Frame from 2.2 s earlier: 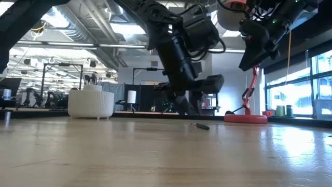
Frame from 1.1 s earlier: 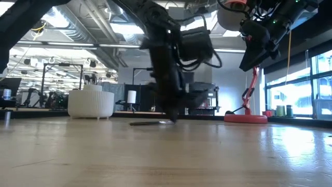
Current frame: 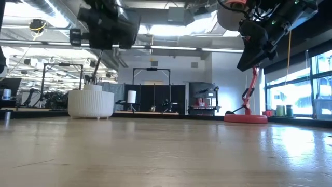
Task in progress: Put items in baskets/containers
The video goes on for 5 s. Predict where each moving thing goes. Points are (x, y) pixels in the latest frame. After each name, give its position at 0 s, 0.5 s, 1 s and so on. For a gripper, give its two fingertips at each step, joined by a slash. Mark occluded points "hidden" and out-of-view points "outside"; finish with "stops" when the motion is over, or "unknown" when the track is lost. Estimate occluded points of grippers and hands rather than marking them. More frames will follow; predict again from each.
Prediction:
slim black makeup brush: (98, 62) (93, 71) (94, 72) (95, 74) (93, 86) stops
black makeup brush with silver ferrule: (331, 136) (331, 136) (331, 136) (331, 136) (331, 136) (331, 136) (331, 136) (331, 136) (331, 136) (328, 137) (313, 142)
robot's left gripper: (103, 48)/(103, 48) (95, 60)/(95, 60) (95, 60)/(95, 60) (98, 61)/(98, 61) (95, 64)/(100, 65) (126, 75)/(131, 76) (191, 103)/(199, 100) (270, 103)/(286, 98) (315, 118)/outside outside (312, 157)/outside
robot's right gripper: (238, 69)/(241, 71) (238, 69)/(240, 71) (237, 68)/(239, 70) (237, 68)/(239, 70) (237, 68)/(239, 70) (237, 68)/(240, 70) (254, 75)/(258, 77) (290, 77)/(294, 78) (304, 71)/(307, 73) (306, 71)/(309, 73) (308, 71)/(311, 74)

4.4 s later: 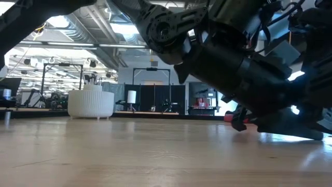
black makeup brush with silver ferrule: (331, 136) (316, 141) (261, 140) (198, 132) (198, 132) (197, 132) (194, 102) (181, 65) (135, 54) (103, 57) (86, 57)
robot's left gripper: (329, 138)/outside (320, 153)/outside (269, 137)/(285, 142) (226, 119)/(235, 123) (233, 124)/(243, 125) (224, 131)/(233, 134) (227, 125)/(228, 125) (202, 61)/(203, 61) (158, 47)/(158, 47) (112, 58)/(113, 58) (90, 43)/(91, 43)

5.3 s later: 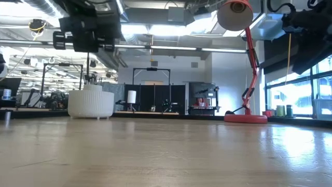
black makeup brush with silver ferrule: (88, 62) (89, 70) (90, 84) (90, 86) stops
robot's left gripper: (88, 50)/(89, 50) (88, 58)/(89, 58) (89, 59)/(91, 59) (90, 62)/(95, 63) (126, 80)/(127, 80) (155, 49)/(155, 48) (126, 23)/(126, 23) (102, 19)/(102, 18) (91, 21)/(91, 21) (86, 23)/(86, 23) (80, 23)/(80, 23)
robot's right gripper: (297, 71)/(300, 73) (294, 71)/(297, 72) (294, 71)/(296, 72) (293, 71)/(296, 72) (250, 50)/(253, 53) (179, 3)/(179, 10) outside outside (253, 14)/(253, 14) (266, 12)/(266, 13) (270, 21)/(270, 21)

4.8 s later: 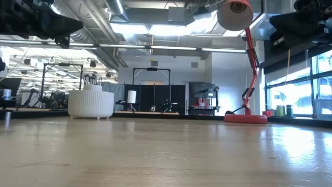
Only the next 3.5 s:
robot's left gripper: (83, 26)/(83, 26) (81, 29)/(81, 29) (80, 39)/(80, 39) stops
robot's right gripper: (271, 22)/(271, 22) (270, 21)/(270, 22) (266, 41)/(266, 41) (281, 5)/(279, 6) (282, 45)/(279, 46) stops

